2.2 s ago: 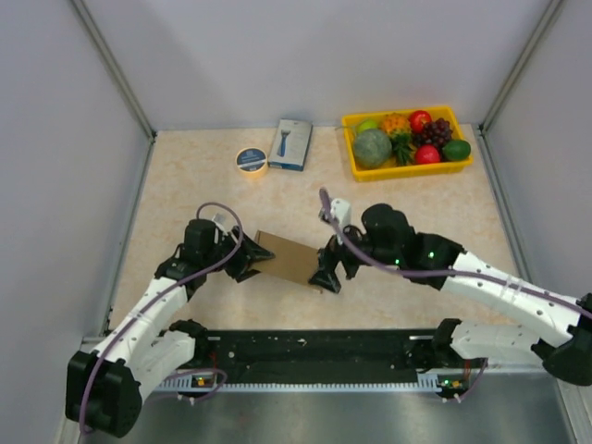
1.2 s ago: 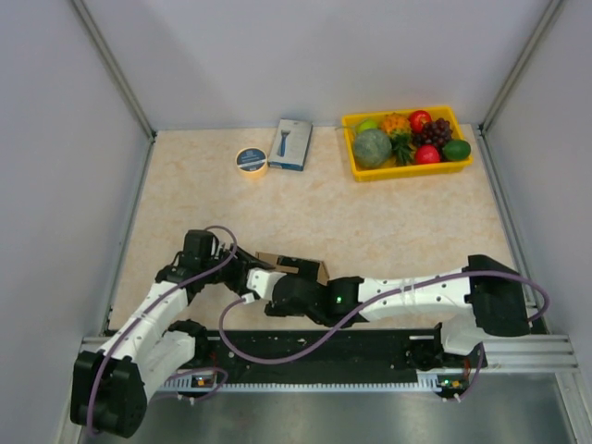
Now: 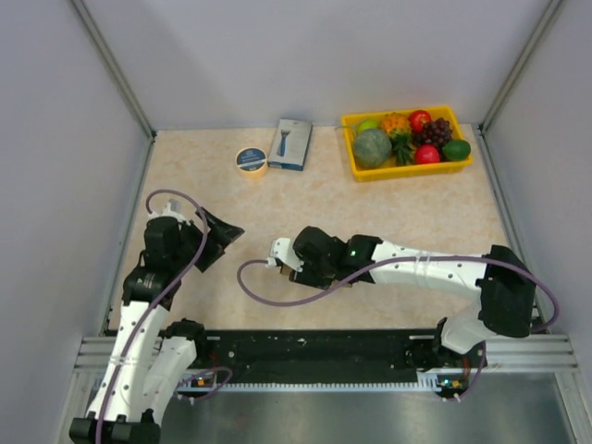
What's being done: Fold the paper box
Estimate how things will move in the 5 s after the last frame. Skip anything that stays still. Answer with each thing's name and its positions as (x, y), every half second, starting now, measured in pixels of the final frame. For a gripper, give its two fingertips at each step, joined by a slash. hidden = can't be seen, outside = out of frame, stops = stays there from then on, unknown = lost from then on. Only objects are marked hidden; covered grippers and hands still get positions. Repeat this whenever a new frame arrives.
robot's left gripper: (224, 250)/(241, 230) (217, 252)/(238, 239) (248, 260)/(267, 255) (276, 249)/(287, 252) (284, 255)/(290, 257) (286, 258)/(288, 258) (290, 259)/(290, 259) (291, 261)/(291, 261) (290, 264)/(290, 264) (290, 267)/(290, 267) (290, 271)/(290, 271)
robot's right gripper: (313, 279)/(316, 263) (318, 285)/(321, 261) (313, 273)/(322, 242) (356, 241)/(371, 236) (362, 262)/(372, 261) (362, 266)/(367, 265) (359, 266)/(359, 266) (360, 267)/(360, 267) (362, 268)/(362, 268) (365, 268)/(365, 268) (363, 272)/(363, 272)

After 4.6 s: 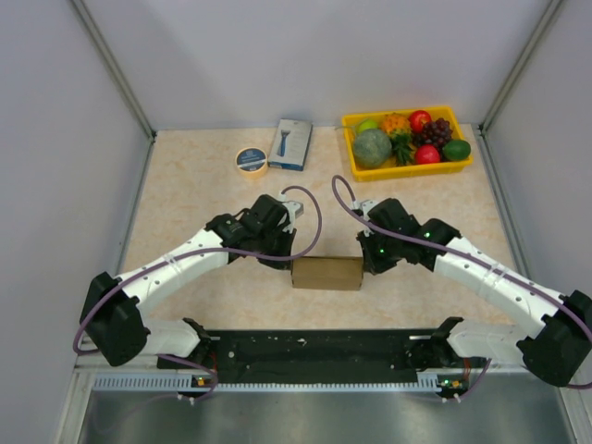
robot's left gripper: (290, 267)/(290, 267) (289, 275)/(289, 275) (288, 273)/(288, 273) (274, 260)/(288, 262) (311, 252)/(315, 250) (308, 264)/(312, 263) (307, 264)/(311, 263) (298, 251)/(307, 250) (279, 257)/(296, 257) (290, 266)/(302, 265) (290, 287)/(298, 289)
robot's right gripper: (365, 268)/(365, 268) (365, 275)/(365, 275) (344, 248)/(357, 246) (333, 246)/(334, 246) (341, 260)/(341, 261) (346, 251)/(347, 251) (355, 266)/(356, 267) (355, 271)/(355, 272) (356, 253)/(372, 255) (351, 271)/(363, 272) (358, 281)/(363, 279)

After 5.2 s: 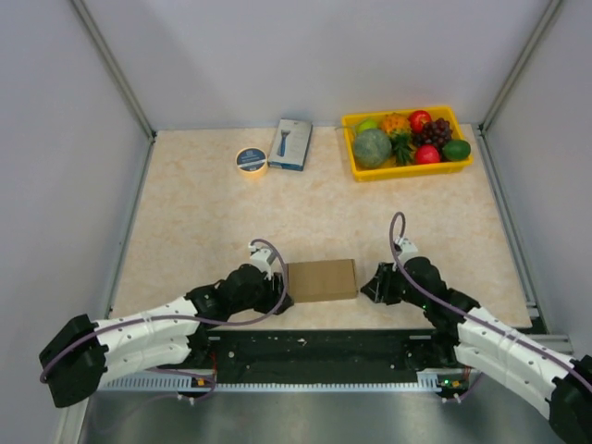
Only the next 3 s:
brown cardboard box: (322, 280) (322, 280) hidden (310, 270) (256, 246) (212, 222) (176, 203)
robot's left gripper: (280, 299)/(293, 301) (282, 274)/(307, 286) (324, 278)/(333, 305) (318, 264)/(326, 278) (241, 223)/(258, 230) (181, 197)/(197, 197) (167, 192)/(189, 190)
robot's right gripper: (362, 289)/(371, 288) (361, 269)/(376, 271) (424, 226)/(440, 230) (427, 233)/(444, 237) (409, 231)/(426, 234) (395, 230)/(412, 232) (390, 231)/(407, 233)

